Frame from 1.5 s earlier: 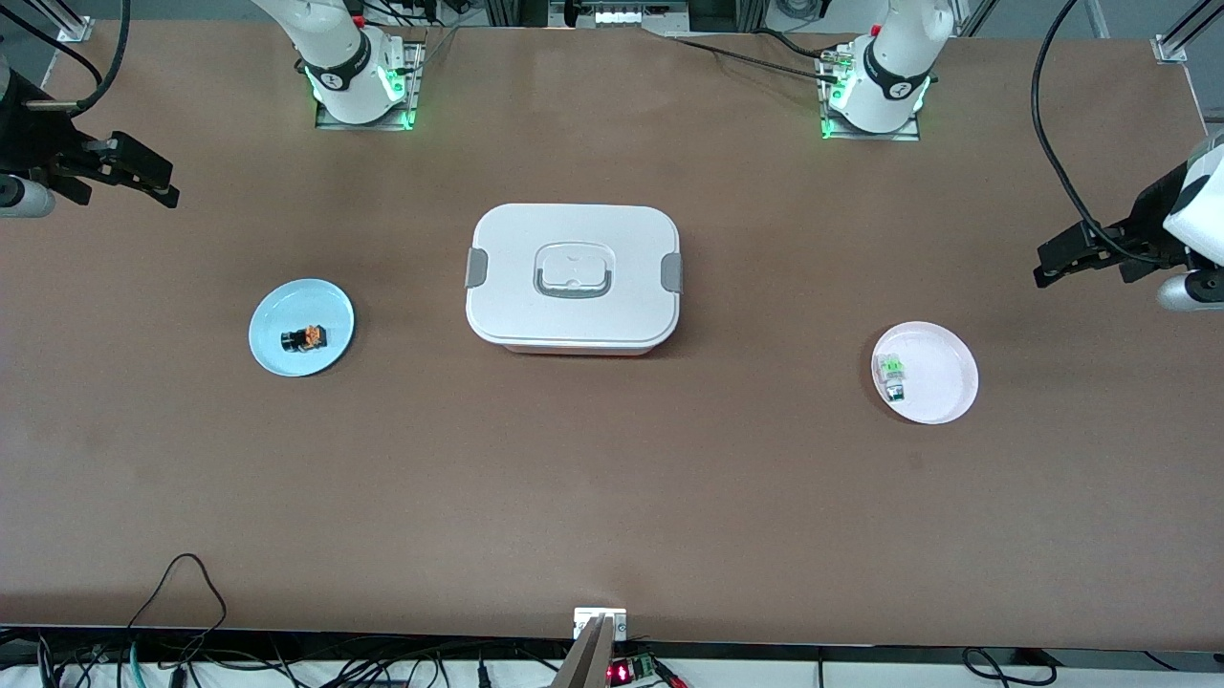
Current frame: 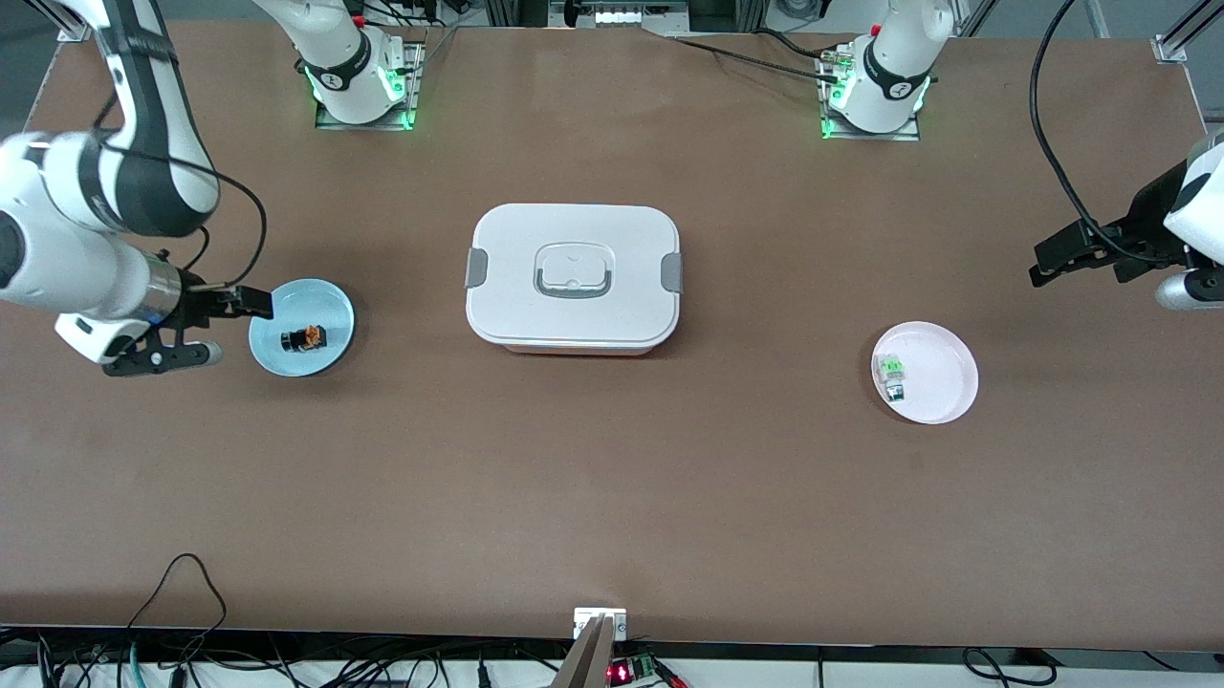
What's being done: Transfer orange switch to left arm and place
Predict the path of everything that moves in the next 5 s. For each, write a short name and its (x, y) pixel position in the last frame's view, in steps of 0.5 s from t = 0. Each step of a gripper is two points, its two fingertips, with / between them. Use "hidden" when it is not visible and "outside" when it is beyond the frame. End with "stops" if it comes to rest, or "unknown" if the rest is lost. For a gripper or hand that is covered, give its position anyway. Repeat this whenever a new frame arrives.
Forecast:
orange and black switch: (304, 338) (304, 338) (304, 338) (304, 338) (310, 341) (334, 348) (416, 331) (498, 314) (601, 273) (688, 230) (718, 214)
robot's left gripper: (1034, 279)/(1111, 276) (1032, 278)/(1109, 276) (1028, 277)/(1104, 276) (1017, 285)/(1092, 284) (991, 279)/(1060, 280) (948, 231)/(967, 248) (878, 219)/(866, 243) (806, 210)/(802, 238) (768, 221)/(765, 244) (726, 223)/(726, 240) (718, 222)/(719, 235)
robot's right gripper: (210, 323)/(268, 315) (249, 345)/(300, 334) (274, 347)/(322, 336) (286, 345)/(323, 336) (283, 352)/(318, 340) (304, 365)/(342, 346) (393, 359)/(431, 331) (483, 338)/(522, 300) (584, 303)/(621, 257) (695, 247)/(732, 197) (705, 240)/(742, 189)

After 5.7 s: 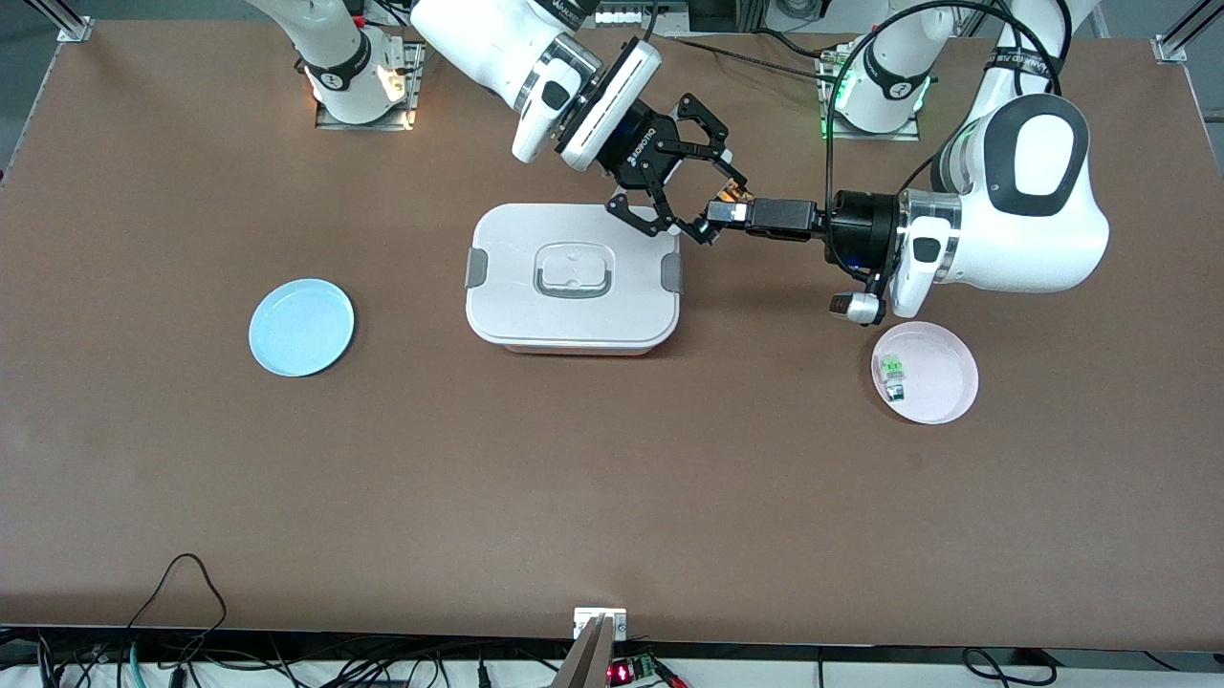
orange and black switch: (719, 212) (731, 217) (761, 230) (823, 266) (896, 302) (938, 346) (943, 366) (945, 373) (944, 384) stops
robot's left gripper: (710, 211)/(712, 216) (711, 210)/(712, 215) (753, 232)/(752, 235) (812, 270)/(821, 272) (886, 304)/(905, 304) (927, 349)/(950, 348) (930, 367)/(951, 365) (933, 374)/(955, 373) (933, 389)/(955, 388) (919, 378)/(962, 377) (956, 358)/(1007, 358)
robot's right gripper: (705, 239)/(742, 188) (706, 238)/(744, 186) (706, 233)/(756, 163) (697, 246)/(749, 179) (608, 316)/(661, 266) (503, 331)/(553, 296) (399, 345)/(454, 318) (272, 325)/(335, 309) (163, 293)/(232, 291) (111, 239)/(189, 245) (102, 227)/(180, 233)

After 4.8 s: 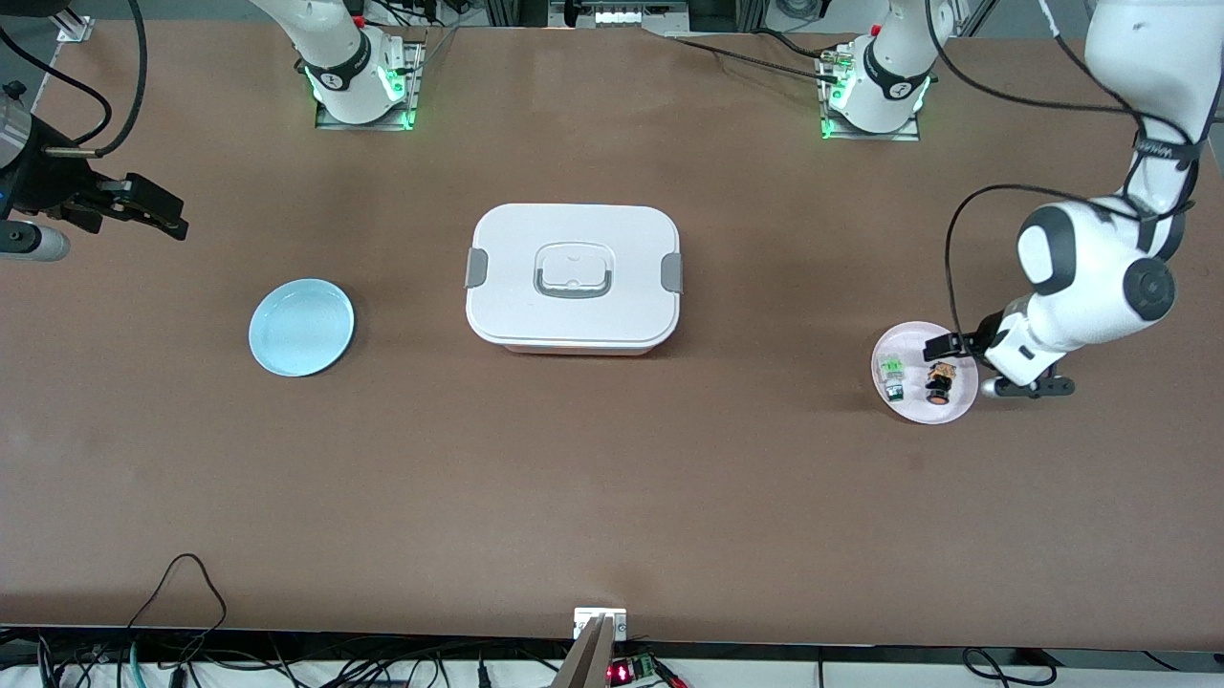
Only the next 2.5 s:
robot's left gripper: (927, 357)/(973, 356) (993, 350)/(1051, 351) (1074, 272)/(1151, 277) (1041, 251)/(1122, 258) stops

